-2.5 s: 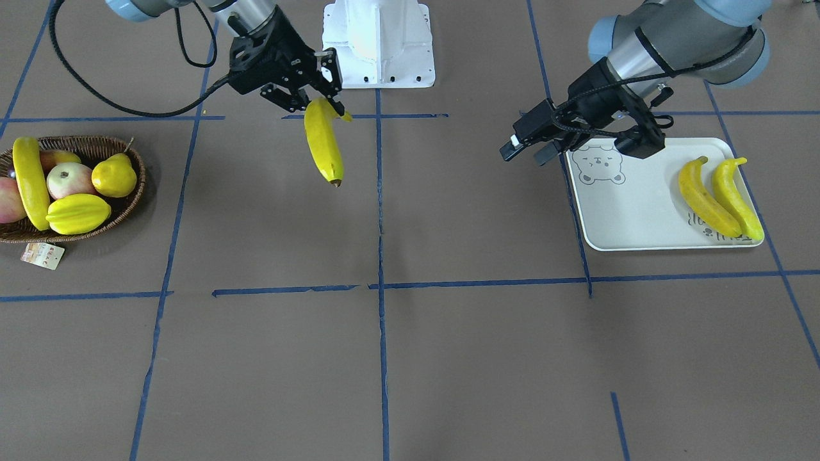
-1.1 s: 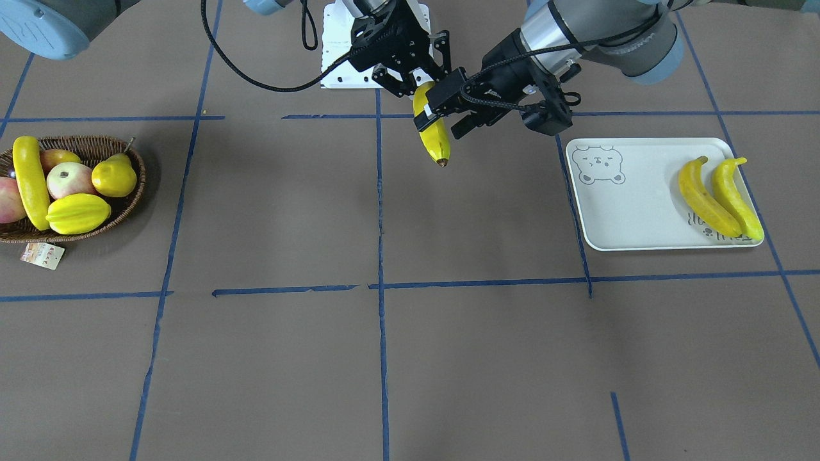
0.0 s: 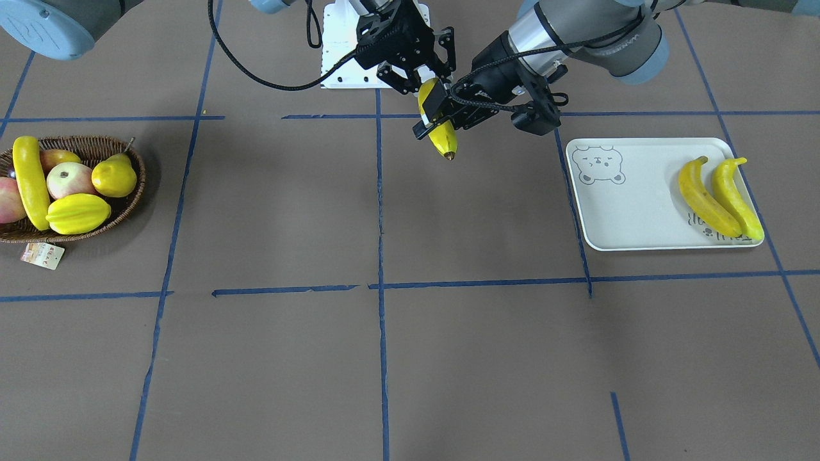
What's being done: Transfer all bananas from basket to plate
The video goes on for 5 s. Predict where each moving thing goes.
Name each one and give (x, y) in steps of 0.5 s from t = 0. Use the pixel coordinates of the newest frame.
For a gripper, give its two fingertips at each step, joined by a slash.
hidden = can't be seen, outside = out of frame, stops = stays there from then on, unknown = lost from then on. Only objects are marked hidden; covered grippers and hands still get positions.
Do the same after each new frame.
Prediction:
curved yellow banana: (437, 120) (456, 129) (475, 137) (504, 147) (569, 162) (634, 178) (689, 192) (688, 199) (687, 207) stops
robot's left gripper: (429, 138)/(416, 135) (432, 141)/(420, 139) (459, 156)/(449, 156) (525, 187)/(516, 190) (607, 197)/(598, 202) (677, 194)/(669, 201) (693, 206)/(685, 214) (713, 209)/(696, 224) (727, 189)/(705, 209) (663, 162)/(631, 168) (624, 155)/(589, 157)
robot's right gripper: (453, 95)/(434, 103) (462, 80)/(419, 101) (428, 75)/(384, 97) (373, 109)/(328, 127) (312, 143)/(263, 156) (247, 154)/(196, 169) (238, 155)/(186, 170) (233, 156)/(181, 171) (189, 151)/(136, 167) (109, 132)/(53, 149) (74, 124)/(20, 138)

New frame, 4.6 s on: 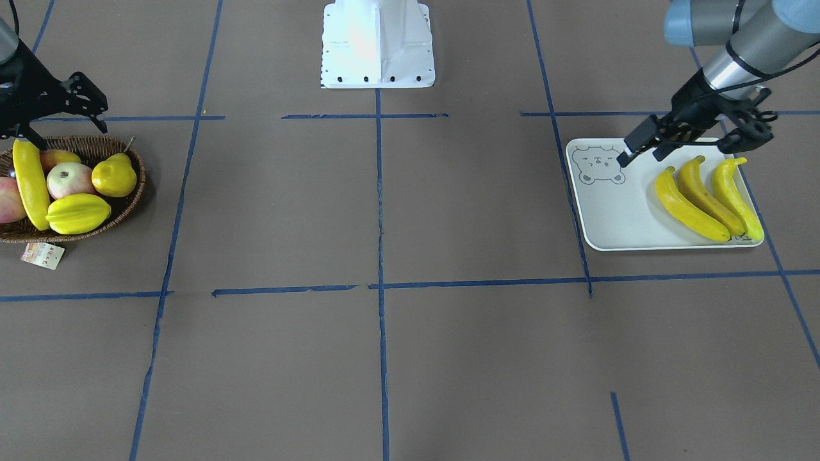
long yellow banana: (31, 182) (31, 182) (31, 182) (31, 182) (31, 183) (32, 184) (29, 185) (12, 187) (93, 192) (174, 197) (256, 186)
robot's left gripper: (650, 158)/(617, 163) (624, 156)/(588, 157) (623, 155)/(588, 157) (622, 155)/(587, 157) (622, 156)/(587, 158) (622, 156)/(586, 158) (622, 157)/(586, 159) (621, 157)/(586, 159) (609, 160)/(573, 160) (586, 162)/(548, 158) (547, 164)/(509, 158)
robot's right gripper: (100, 129)/(45, 146) (70, 125)/(16, 139) (47, 144)/outside (47, 154)/outside (51, 155)/(6, 167) (45, 160)/(20, 166) (41, 161)/(17, 167) (23, 159)/outside (69, 173)/(44, 181) (183, 178)/(163, 187) (282, 152)/(266, 162)

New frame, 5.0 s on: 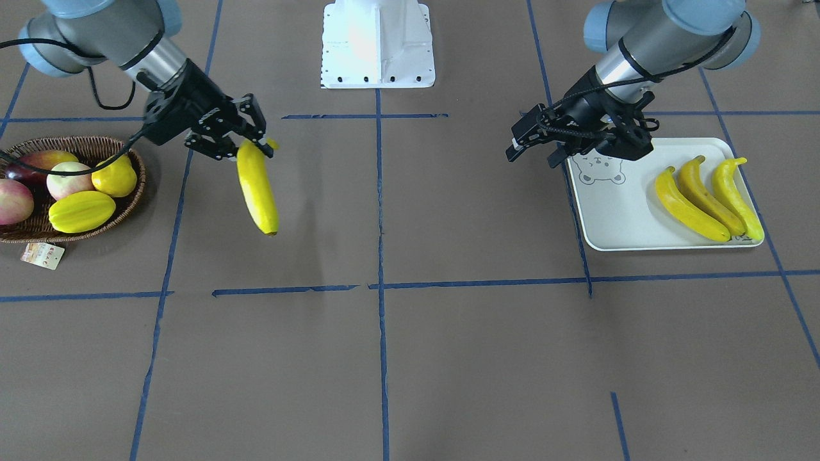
long yellow banana: (258, 186) (359, 148) (405, 132) (415, 129) (416, 129) (415, 127) (430, 132) (460, 139) (525, 149) (589, 158) (637, 170)
robot's left gripper: (546, 164)/(508, 158) (513, 156)/(475, 151) (474, 150)/(434, 144) (442, 140)/(403, 136) (421, 139)/(389, 136) (412, 141)/(396, 140) (420, 146)/(405, 145) (450, 159)/(436, 160) (512, 177)/(500, 181) (590, 176)/(580, 186) (652, 184)/(644, 196)
robot's right gripper: (284, 152)/(267, 162) (382, 116)/(366, 128) (426, 102)/(411, 114) (432, 100)/(416, 112) (432, 99)/(416, 112) (432, 98)/(416, 111) (428, 80)/(394, 109) (385, 104)/(348, 128) (316, 149)/(274, 164) (225, 170)/(177, 183) (118, 172)/(65, 189)

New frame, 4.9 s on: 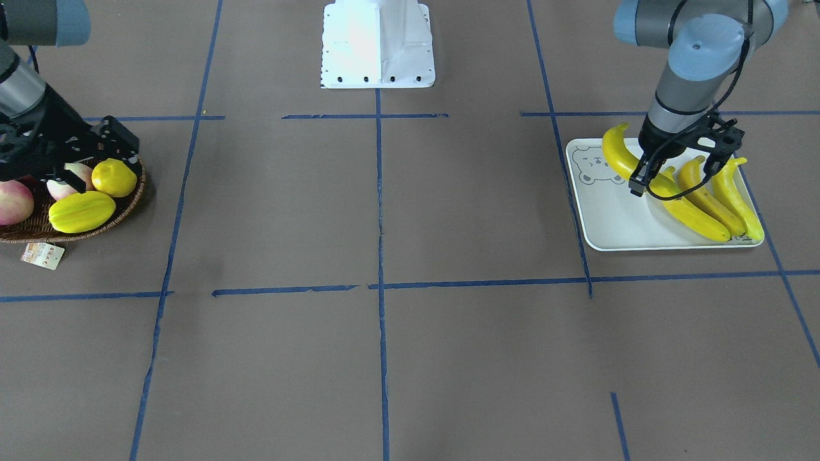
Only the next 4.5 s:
long yellow banana: (634, 165) (647, 182) (659, 198) (669, 211) stops
robot's left gripper: (641, 181)/(632, 193) (666, 202)/(659, 214) (691, 220)/(683, 233) (748, 208)/(722, 233) (800, 188)/(757, 198) outside outside outside outside outside
robot's right gripper: (142, 173)/(91, 189) (87, 169)/(33, 188) (80, 167)/(26, 187) (54, 168)/outside outside outside outside stops

